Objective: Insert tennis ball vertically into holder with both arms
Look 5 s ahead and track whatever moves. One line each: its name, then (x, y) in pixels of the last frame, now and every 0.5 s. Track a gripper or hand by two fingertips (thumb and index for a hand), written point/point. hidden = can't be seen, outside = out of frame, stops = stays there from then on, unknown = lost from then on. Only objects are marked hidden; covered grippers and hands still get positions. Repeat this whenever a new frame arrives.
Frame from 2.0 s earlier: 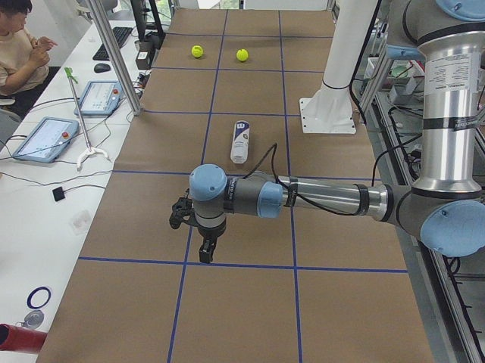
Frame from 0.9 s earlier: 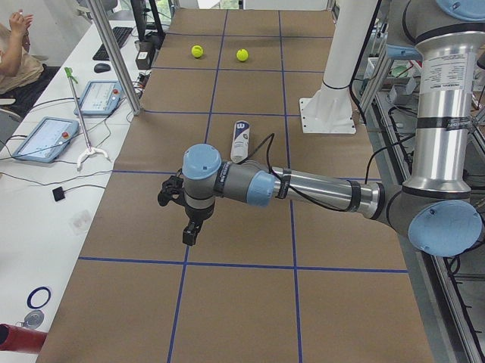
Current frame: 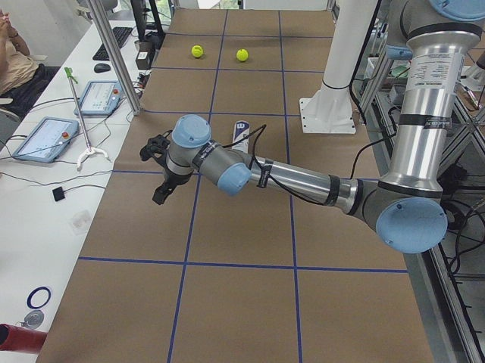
robot's left gripper: (161, 199)/(179, 181) (166, 136)/(187, 127) (189, 101)/(209, 94) (217, 104)/(236, 100) (222, 110)/(241, 109) (231, 117)/(249, 118) (235, 120)/(253, 122) (235, 122)/(252, 124) (235, 126)/(252, 128) (235, 130)/(252, 131) (236, 131)/(251, 132)

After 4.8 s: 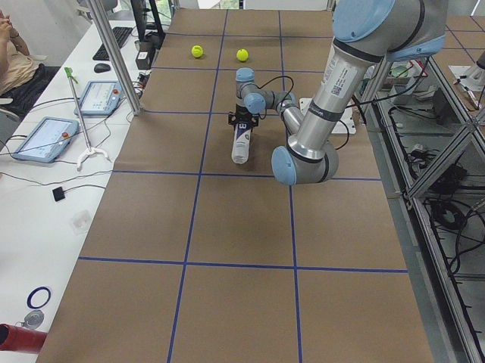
clear tennis ball can: (242, 142) (242, 133) (242, 110) (244, 84) (238, 71) (231, 64) (228, 76) (224, 87) stops
hand on the left: (3, 17)/(9, 18) (4, 17)/(10, 18) (3, 19)/(9, 19) (4, 20)/(11, 20) (5, 21)/(13, 21) (6, 22)/(14, 22) (8, 25)/(16, 24) (9, 27)/(19, 26) (10, 28)/(18, 26) (11, 30)/(17, 26) outside
hand on the right: (7, 21)/(10, 17) (7, 21)/(10, 17) (8, 20)/(7, 13) (9, 20)/(9, 12) (10, 21)/(8, 13) (11, 23)/(7, 15) (13, 27)/(14, 22) (16, 31)/(20, 28) (16, 30)/(20, 26) (15, 28)/(18, 24) (9, 25)/(15, 21)
robot's left gripper: (235, 130)/(251, 132) (236, 126)/(250, 128) (236, 97)/(250, 99) (236, 65)/(250, 66) (232, 44)/(247, 43) (221, 42)/(236, 40) (213, 59)/(227, 56) (213, 70)/(227, 66) stops
robot's right gripper: (242, 6)/outside (242, 6)/outside (242, 6)/outside (242, 6)/outside (242, 6)/outside (242, 5)/outside (242, 5)/outside (240, 5)/outside (237, 15)/(238, 9) (236, 38)/(238, 32) (241, 50)/(242, 43)

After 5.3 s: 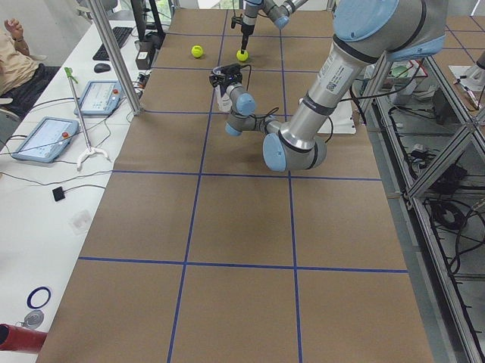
yellow tennis ball: (242, 55) (241, 56) (240, 57) (239, 57) (233, 55) (227, 51) (222, 47) (224, 50) (229, 82) (231, 108) (231, 108)
robot's left gripper: (213, 73)/(227, 69) (213, 73)/(228, 69) (213, 73)/(228, 70) (215, 75)/(229, 72) (218, 76)/(233, 72) (220, 79)/(234, 75) stops
robot's right gripper: (243, 53)/(244, 46) (244, 57)/(245, 49) (244, 59)/(245, 52) (242, 60)/(242, 55) (234, 58)/(235, 54) (225, 54)/(226, 50) (222, 49)/(225, 46) (225, 52)/(229, 49) (227, 63)/(232, 58) (225, 69)/(231, 62) (222, 63)/(227, 56)

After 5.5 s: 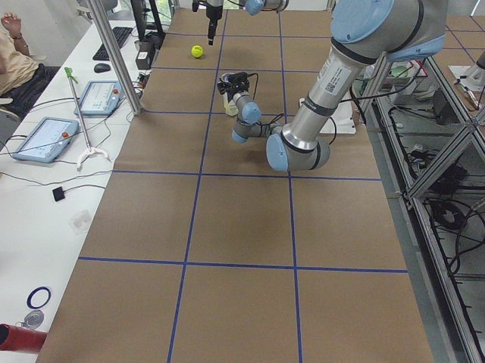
yellow tennis ball: (197, 51) (197, 51) (197, 51) (197, 51) (197, 51) (197, 51) (196, 46) (194, 41) (204, 46) (216, 54) (227, 61)
hand on the left: outside outside outside outside outside outside outside (0, 28)/(2, 24) (2, 26)/(6, 23) (4, 24)/(10, 22) (6, 22)/(14, 21)
hand on the right: (3, 20)/(8, 14) (3, 22)/(8, 15) (4, 23)/(8, 17) (5, 25)/(9, 19) (6, 27)/(10, 21) (7, 30)/(11, 24) (8, 31)/(12, 25) (8, 32)/(13, 26) (9, 28)/(12, 22) (9, 24)/(11, 17) (9, 21)/(11, 13)
robot's right gripper: (211, 44)/(213, 36) (200, 42)/(200, 34) (200, 48)/(199, 40) (201, 51)/(201, 43) (200, 54)/(199, 45) (200, 56)/(200, 47) (197, 53)/(197, 47) (196, 45)/(197, 41) (207, 37)/(210, 34) (215, 50)/(220, 47) (227, 65)/(233, 61)

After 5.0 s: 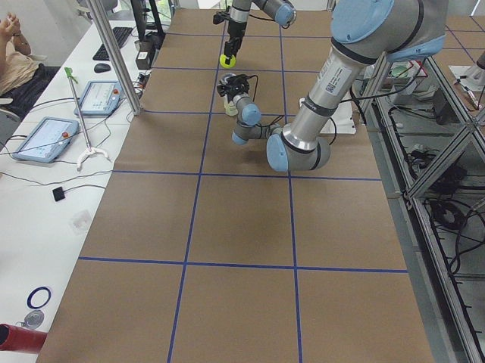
yellow tennis ball: (227, 61) (230, 70) (231, 79) (231, 90) (230, 97) hidden hidden hidden (230, 97) stops
robot's left gripper: (221, 82)/(236, 78) (221, 82)/(236, 78) (221, 82)/(236, 78) (221, 82)/(236, 78) (221, 77)/(237, 73) (217, 68)/(235, 64) (199, 85)/(216, 81) (171, 119)/(190, 113) (146, 161)/(167, 152) (136, 212)/(160, 202) (143, 238)/(167, 225)
robot's right gripper: (227, 64)/(232, 60) (231, 72)/(236, 66) (230, 71)/(237, 64) (225, 64)/(231, 57) (209, 40)/(214, 33) (207, 18)/(208, 11) (210, 5)/outside outside outside stops

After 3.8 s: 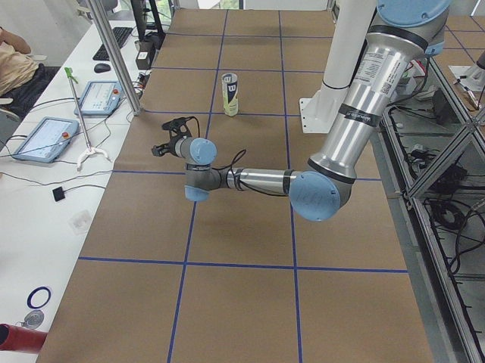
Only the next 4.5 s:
robot's left gripper: (155, 148)/(175, 140) (135, 195)/(158, 186) (142, 233)/(165, 221) (147, 240)/(169, 222) (177, 261)/(189, 235) (193, 267)/(199, 240) (204, 269)/(209, 242) stops

